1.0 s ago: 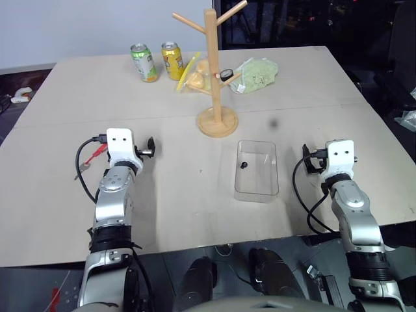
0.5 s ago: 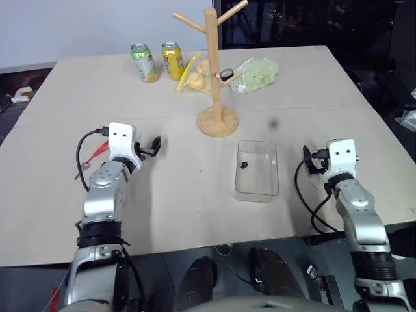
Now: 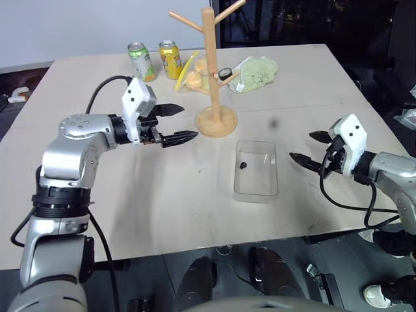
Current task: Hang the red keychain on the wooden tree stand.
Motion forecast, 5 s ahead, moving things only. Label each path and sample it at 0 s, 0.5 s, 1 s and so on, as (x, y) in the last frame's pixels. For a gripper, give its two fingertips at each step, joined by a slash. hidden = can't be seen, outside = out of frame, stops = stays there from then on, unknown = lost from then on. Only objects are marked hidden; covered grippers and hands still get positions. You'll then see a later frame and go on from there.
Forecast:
clear plastic container: (257, 171) (257, 171) (257, 171) (261, 171) (268, 171) (275, 153) (297, 105) (294, 111) (292, 110) (295, 111) (296, 112)
small black screw: (244, 165) (244, 165) (244, 165) (246, 165) (257, 166) (282, 157) (305, 122) (300, 123) (296, 123) hidden hidden
left gripper: (185, 109)/(198, 133) (196, 111)/(207, 137) (205, 114)/(215, 143) (210, 116)/(219, 146) (211, 117)/(220, 147) (212, 115)/(222, 144) (216, 109)/(228, 138) (214, 107)/(226, 136) (192, 102)/(205, 129) (82, 118)/(112, 128) (84, 131)/(113, 138)
right gripper: (289, 153)/(309, 135) (278, 149)/(294, 130) (267, 145)/(278, 127) (262, 151)/(267, 136) (263, 152)/(265, 147) (279, 143)/(281, 139) (317, 116)/(318, 111) (307, 109)/(309, 105) (302, 73)/(302, 68) (232, 131)/(242, 103) (211, 143)/(222, 108)

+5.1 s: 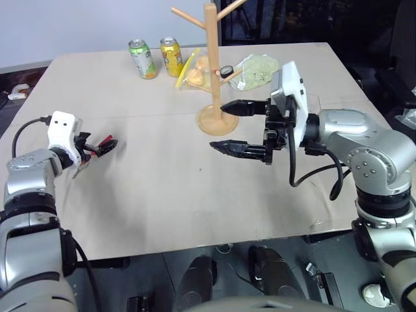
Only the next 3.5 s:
red keychain: (93, 156) (93, 156) (97, 153) (129, 121) (190, 88) (216, 83) (223, 83) (221, 82)
left gripper: (90, 133)/(118, 140) (86, 150)/(112, 156) (104, 151)/(105, 153) (134, 119)/(135, 122) (191, 88)/(193, 91) (214, 83)/(216, 87) (220, 84)/(222, 87) (217, 81)/(219, 84)
right gripper: (209, 144)/(220, 108) (216, 144)/(228, 111) (218, 142)/(231, 109) (230, 131)/(245, 98) (251, 107)/(276, 77) (253, 96)/(282, 65) (256, 95)/(285, 67) (258, 92)/(289, 64)

